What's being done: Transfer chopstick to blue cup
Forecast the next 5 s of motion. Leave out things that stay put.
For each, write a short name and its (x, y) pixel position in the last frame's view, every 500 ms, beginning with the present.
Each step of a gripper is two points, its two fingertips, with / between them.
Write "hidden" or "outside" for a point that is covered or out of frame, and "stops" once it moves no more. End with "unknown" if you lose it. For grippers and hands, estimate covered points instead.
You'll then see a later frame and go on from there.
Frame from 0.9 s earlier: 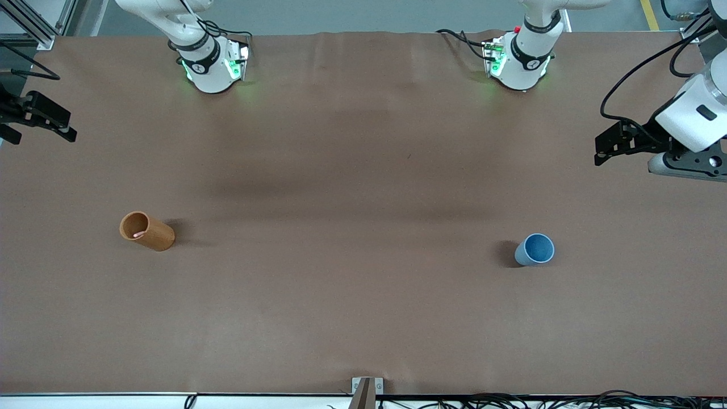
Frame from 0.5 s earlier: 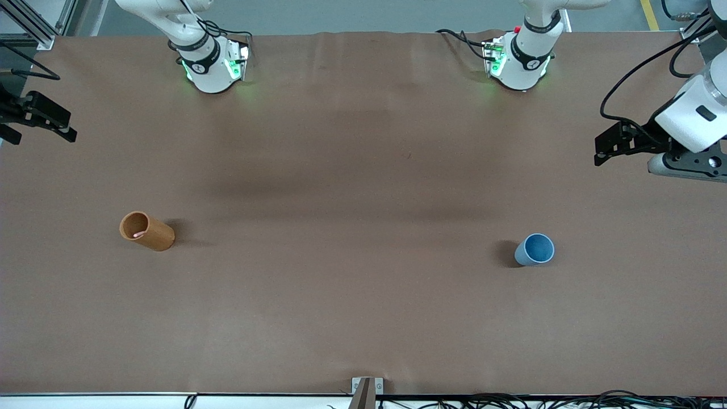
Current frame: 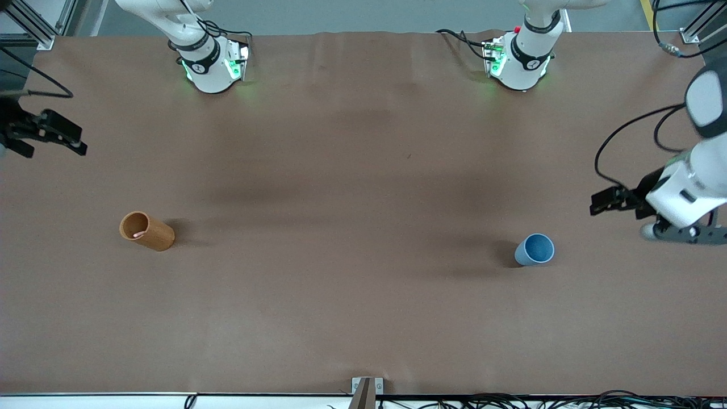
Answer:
blue cup: (535, 250) (535, 250) (535, 250) (501, 243) (454, 234) (406, 225) (380, 222) (374, 227) stops
pink chopstick: (143, 233) (143, 233) hidden hidden hidden hidden hidden (102, 212) (155, 195) (268, 179) (320, 187)
robot's left gripper: (593, 211)/(635, 215) (554, 237)/(588, 239) (537, 247)/(564, 248) (542, 250)/(545, 251) (508, 253)/(510, 253) (418, 225)/(419, 224) (389, 219)/(391, 219) (383, 224)/(385, 223) (383, 235)/(400, 230) (470, 230)/(511, 228) (562, 190)/(609, 196)
robot's right gripper: (34, 153)/(84, 151) (74, 194)/(116, 194) (101, 229)/(134, 231) (118, 240)/(139, 241) (125, 238)/(137, 239) (126, 238)/(134, 239) (119, 239)/(123, 239) (72, 210)/(77, 211) (120, 181)/(126, 181) (253, 159)/(259, 159) (357, 167)/(362, 167)

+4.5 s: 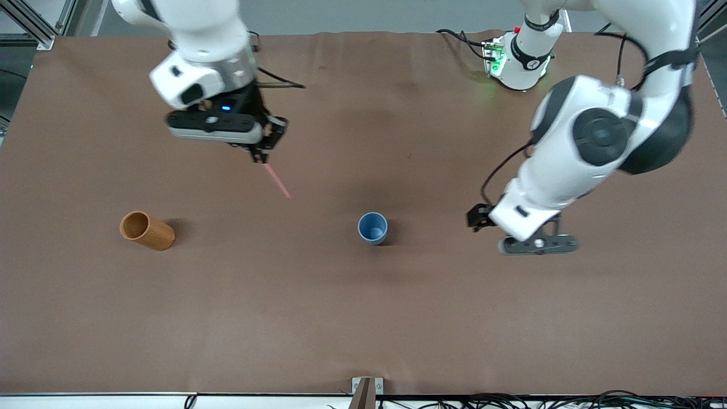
pink chopstick: (275, 178) (323, 187) (371, 196) (380, 203) (382, 209) stops
robot's left gripper: (475, 229)/(516, 227) (566, 186)/(613, 193) (585, 156)/(635, 164) (594, 148)/(644, 155) (593, 149)/(643, 156) stops
robot's right gripper: (259, 159)/(265, 160) (360, 166)/(365, 167) (374, 177)/(378, 177) (368, 188)/(373, 188) (378, 195)/(385, 196) (346, 205)/(382, 209) (237, 189)/(281, 200) (93, 168)/(142, 178) (45, 131)/(93, 140) (11, 136)/(61, 142) (5, 147)/(57, 149)

